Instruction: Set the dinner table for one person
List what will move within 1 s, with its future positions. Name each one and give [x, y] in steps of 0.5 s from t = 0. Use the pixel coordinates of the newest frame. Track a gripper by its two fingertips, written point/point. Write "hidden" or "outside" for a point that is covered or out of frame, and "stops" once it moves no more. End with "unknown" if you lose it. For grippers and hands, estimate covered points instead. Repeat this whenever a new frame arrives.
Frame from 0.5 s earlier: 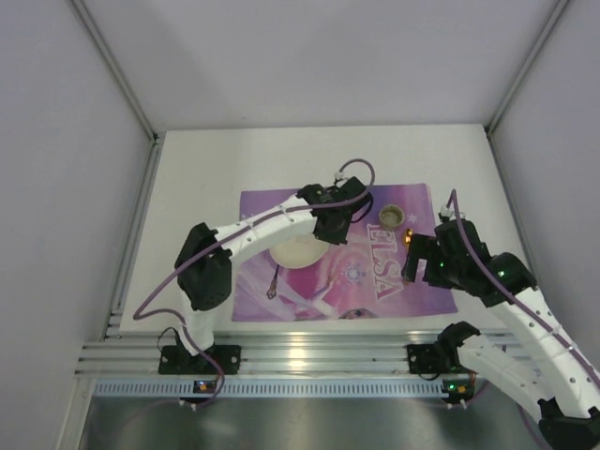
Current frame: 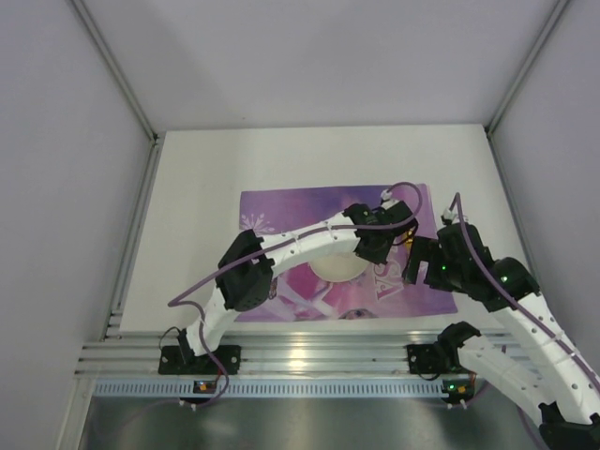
cream round plate: [339, 249] [334, 258] [330, 262]
robot's left gripper: [372, 259]/[372, 259] [358, 278]/[363, 280] [358, 259]/[379, 266]

